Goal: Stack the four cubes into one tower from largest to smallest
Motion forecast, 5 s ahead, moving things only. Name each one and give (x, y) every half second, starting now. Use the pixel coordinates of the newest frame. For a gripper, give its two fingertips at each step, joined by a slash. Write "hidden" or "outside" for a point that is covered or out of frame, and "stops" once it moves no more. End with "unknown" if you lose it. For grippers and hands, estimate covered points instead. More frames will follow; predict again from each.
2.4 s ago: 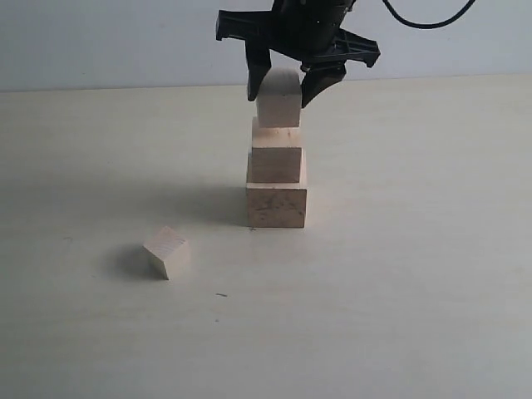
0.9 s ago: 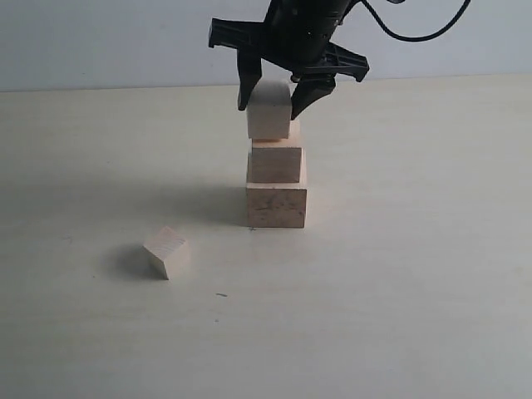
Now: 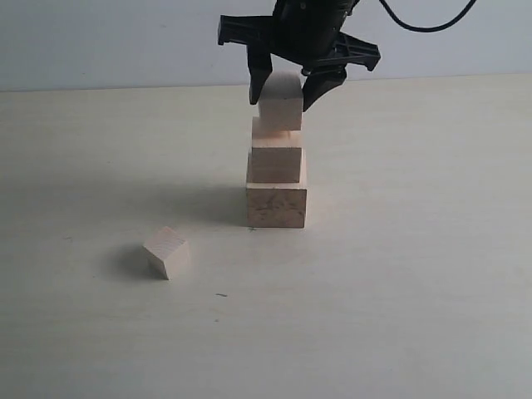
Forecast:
medium-small wooden cube: (280, 101) (282, 105) (284, 108) (279, 117) stops
robot's right gripper: (251, 101)/(299, 109) (240, 100)/(289, 110) (257, 108)/(306, 114) (244, 117)/(293, 126) (243, 119)/(291, 129) (247, 114)/(295, 122) (243, 114)/(291, 123) (253, 110)/(301, 119) (250, 111)/(298, 121) stops

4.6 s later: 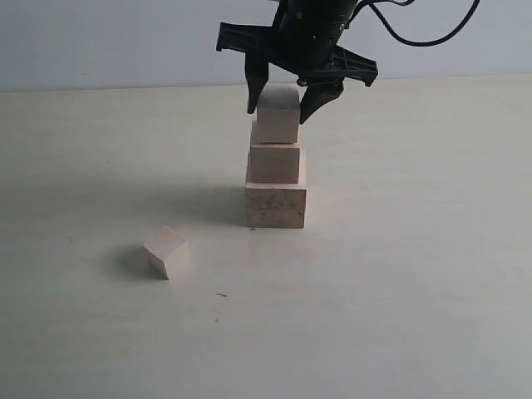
robot's left gripper: outside outside outside outside outside (73, 127)/(73, 127) (220, 87)/(221, 87) (237, 91)/(237, 91) (257, 102)/(257, 102) (262, 103)/(262, 102) (261, 105)/(261, 104)
robot's right gripper: (249, 111)/(297, 122) (247, 111)/(295, 122) (246, 111)/(295, 122) (237, 81)/(287, 95) (268, 45)/(314, 45) (308, 43)/(309, 44) (354, 106)/(354, 106) (312, 83)/(312, 83) (300, 101)/(300, 101) (304, 106)/(304, 106) (302, 100)/(302, 100)

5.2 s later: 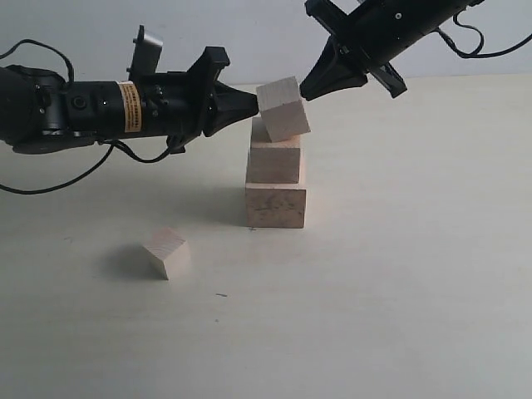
medium-small wooden cube: (283, 109) (282, 111) (282, 111) (277, 113) (270, 115) (262, 117) (268, 117) (277, 117) stops
robot's left gripper: (258, 104)/(258, 104) (249, 101)/(250, 100) (250, 92)/(251, 91) (188, 77)/(188, 77) (185, 82)/(185, 82) (190, 90)/(190, 89) (233, 118)/(233, 118) (256, 113)/(256, 112) (250, 106)/(251, 105) stops
robot's right gripper: (300, 97)/(300, 97) (299, 96)/(299, 96) (314, 95)/(315, 95) (300, 109)/(300, 109) (300, 110)/(300, 110) (299, 122)/(299, 122) (324, 128)/(324, 128) (323, 128)/(323, 128) (294, 120)/(294, 120) (295, 120)/(295, 120) (304, 123)/(304, 123)

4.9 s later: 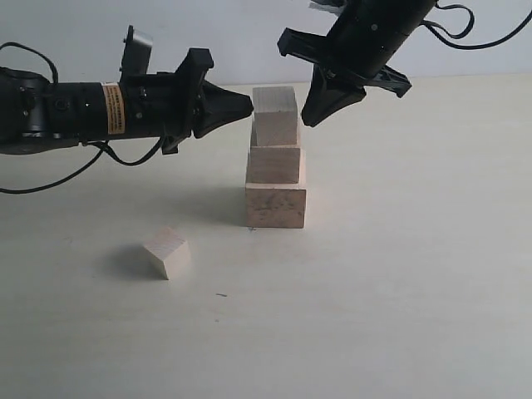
smallest pale wooden cube: (166, 252) (166, 252) (166, 252) (166, 252) (166, 252) (164, 263) (166, 155) (216, 58) (251, 63) (281, 64) (274, 83)
robot's left gripper: (251, 105)/(251, 105) (203, 73)/(203, 72) outside outside outside outside outside outside outside stops
robot's right gripper: (304, 123)/(304, 123) (322, 117)/(322, 117) (301, 2)/(301, 2) (128, 232)/(128, 232) (152, 264)/(185, 230) (149, 277)/(179, 255) (130, 215)/(169, 190) (205, 33)/(251, 27) (245, 69)/(284, 64) (264, 50)/(306, 53) (252, 82)/(293, 86)

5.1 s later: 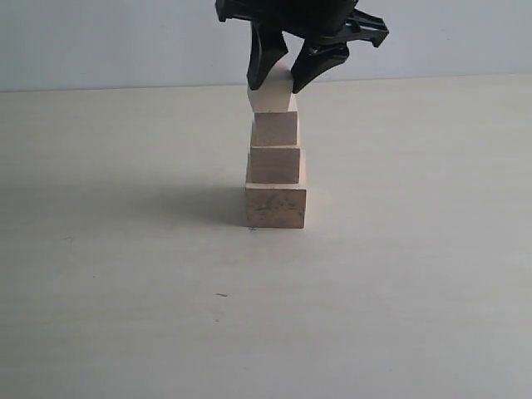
smallest pale wooden cube: (270, 87) (274, 80) (277, 76) (279, 73) (278, 73) (274, 79) (272, 80) (266, 83) (260, 86) stops
robot's left gripper: outside outside outside outside outside outside outside outside outside outside (81, 123)/(81, 123)
robot's right gripper: (250, 85)/(290, 90) (252, 84)/(292, 90) (253, 66)/(294, 72) (259, 69)/(300, 74) (258, 76)/(299, 81) (251, 76)/(292, 83) (251, 76)/(292, 83) (247, 76)/(288, 84) (239, 75)/(287, 86) (246, 57)/(295, 67) (362, 38)/(365, 38)

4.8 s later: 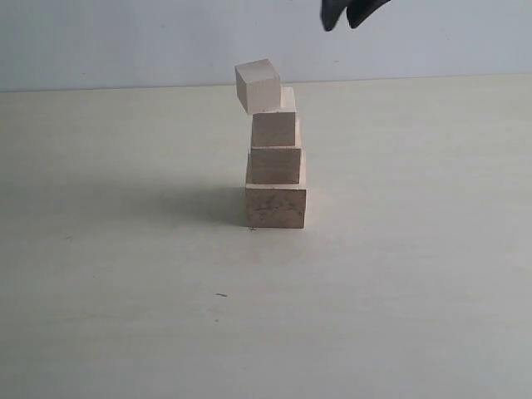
robot's left gripper: outside (177, 95)/(177, 94) (188, 53)/(188, 53) (230, 34)/(231, 34) (210, 47)/(210, 47) (226, 82)/(227, 82) (235, 60)/(235, 60) (259, 64)/(259, 64) (252, 22)/(252, 22) (216, 77)/(217, 77) (227, 83)/(227, 83)
robot's right gripper: (321, 27)/(348, 25) (379, 41)/(379, 41) (349, 21)/(349, 21) (297, 50)/(297, 50) (293, 73)/(293, 74) (292, 73)/(292, 73) (292, 73)/(292, 73) (292, 73)/(292, 73) (292, 73)/(292, 73) (291, 70)/(291, 70) (290, 69)/(290, 69)

